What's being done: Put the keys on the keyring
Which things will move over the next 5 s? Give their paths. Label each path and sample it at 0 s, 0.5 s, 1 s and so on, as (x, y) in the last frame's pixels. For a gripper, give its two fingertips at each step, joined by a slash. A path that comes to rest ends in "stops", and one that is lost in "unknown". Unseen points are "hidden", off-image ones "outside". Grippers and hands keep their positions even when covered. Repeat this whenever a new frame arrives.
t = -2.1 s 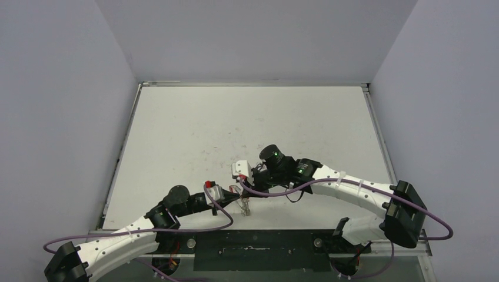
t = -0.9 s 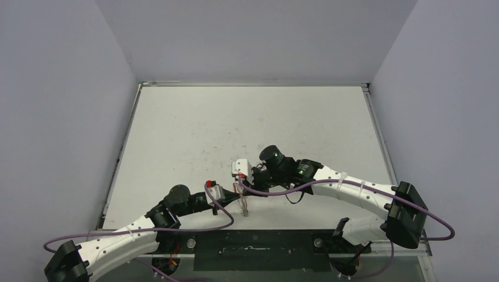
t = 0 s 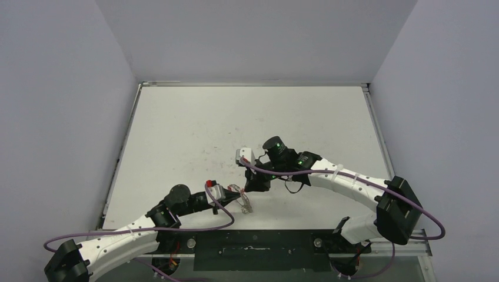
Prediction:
key with red tag: (242, 191) (241, 194) (244, 200) (245, 200) (245, 200) (245, 200) (246, 196) (245, 189) (248, 193) stops
robot's left gripper: (240, 194)/(241, 195) (240, 194)/(241, 196) (240, 195)/(241, 196) (241, 195)/(241, 197) (241, 195)/(241, 197) (241, 195)/(241, 197) (239, 192)/(241, 198) (234, 182)/(238, 191) (239, 187)/(241, 192) (241, 186)/(243, 190) (244, 186)/(244, 188)
robot's right gripper: (245, 190)/(245, 188) (246, 190)/(247, 177) (245, 195)/(244, 184) (244, 196)/(242, 190) (245, 198)/(243, 193) (242, 193)/(241, 192) (242, 190)/(242, 188) stops

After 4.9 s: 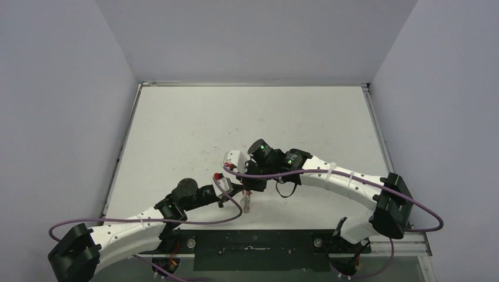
robot's right gripper: (245, 189)/(245, 187) (244, 187)/(244, 186) (245, 188)/(245, 186) (244, 188)/(245, 186) (246, 187)/(246, 185) (247, 184)/(247, 175) (244, 189)/(243, 181) (242, 188)/(241, 182) (242, 191)/(241, 188) (244, 185)/(244, 183) (247, 185)/(248, 183)

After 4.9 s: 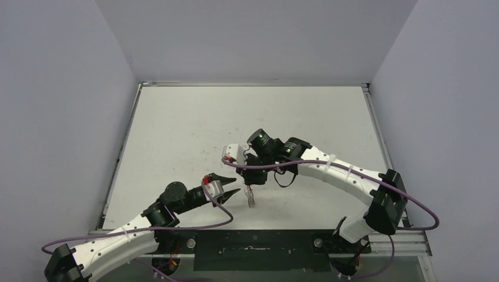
robot's left gripper: (237, 179)/(240, 188) (242, 186)/(244, 192) (247, 188)/(248, 191) (249, 189)/(249, 192) (249, 190)/(250, 192) (250, 189)/(250, 192) (250, 187)/(251, 192) (251, 189)/(251, 190) (247, 186)/(247, 188) (245, 189)/(246, 191) (246, 191)/(247, 193)
robot's right gripper: (246, 183)/(246, 181) (249, 190)/(249, 188) (249, 191)/(249, 189) (250, 192)/(250, 190) (250, 191)/(250, 189) (250, 191)/(250, 189) (250, 191)/(250, 189) (251, 189)/(251, 188) (253, 184)/(253, 175) (257, 194)/(256, 185) (248, 187)/(247, 182)

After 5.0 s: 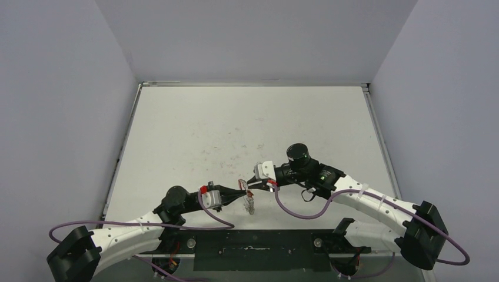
robot's left gripper: (246, 191)/(247, 193) (247, 192)/(247, 194) (247, 192)/(247, 194) (247, 192)/(247, 194) (247, 192)/(247, 194) (247, 192)/(247, 194) (246, 192)/(247, 194) (239, 182)/(243, 192) (235, 187)/(237, 193) (241, 187)/(242, 193) (243, 190)/(244, 193)

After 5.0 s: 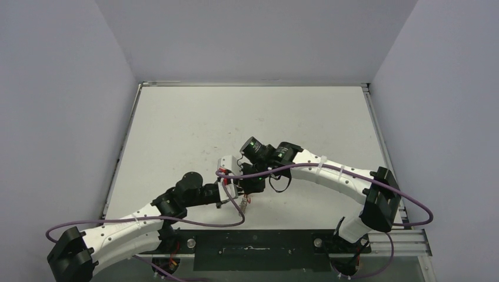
robot's right gripper: (246, 193)/(246, 191) (246, 193)/(247, 186) (250, 191)/(249, 181) (244, 192)/(243, 184) (245, 192)/(245, 191) (244, 193)/(244, 189) (246, 191)/(245, 181) (243, 193)/(242, 186) stops

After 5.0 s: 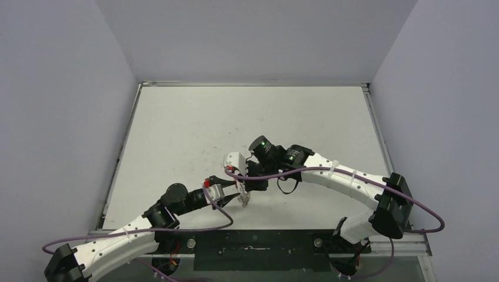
large metal keyring disc: (243, 192) (246, 197) (246, 198) (245, 196) (243, 193) (238, 192) (240, 192) (241, 193) (238, 195) (234, 198) (233, 198)
key with red tag: (249, 194) (249, 195) (248, 195) (247, 194) (246, 193) (237, 184) (237, 184) (243, 188) (247, 189) (250, 190) (252, 192)
robot's left gripper: (237, 182)/(240, 192) (242, 188)/(243, 193) (244, 188)/(245, 192) (243, 188)/(244, 190) (242, 187)/(242, 189) (241, 186)/(242, 188) (240, 185)/(241, 187) (237, 182)/(238, 184) (232, 181)/(233, 183) (241, 170)/(251, 193) (219, 169)/(238, 180)
robot's right gripper: (246, 189)/(246, 187) (247, 191)/(247, 189) (247, 191)/(247, 189) (246, 189)/(246, 186) (251, 188)/(250, 178) (243, 187)/(242, 185) (245, 190)/(245, 185) (255, 181)/(262, 162) (259, 172)/(274, 152) (267, 168)/(287, 153) (261, 182)/(276, 171)

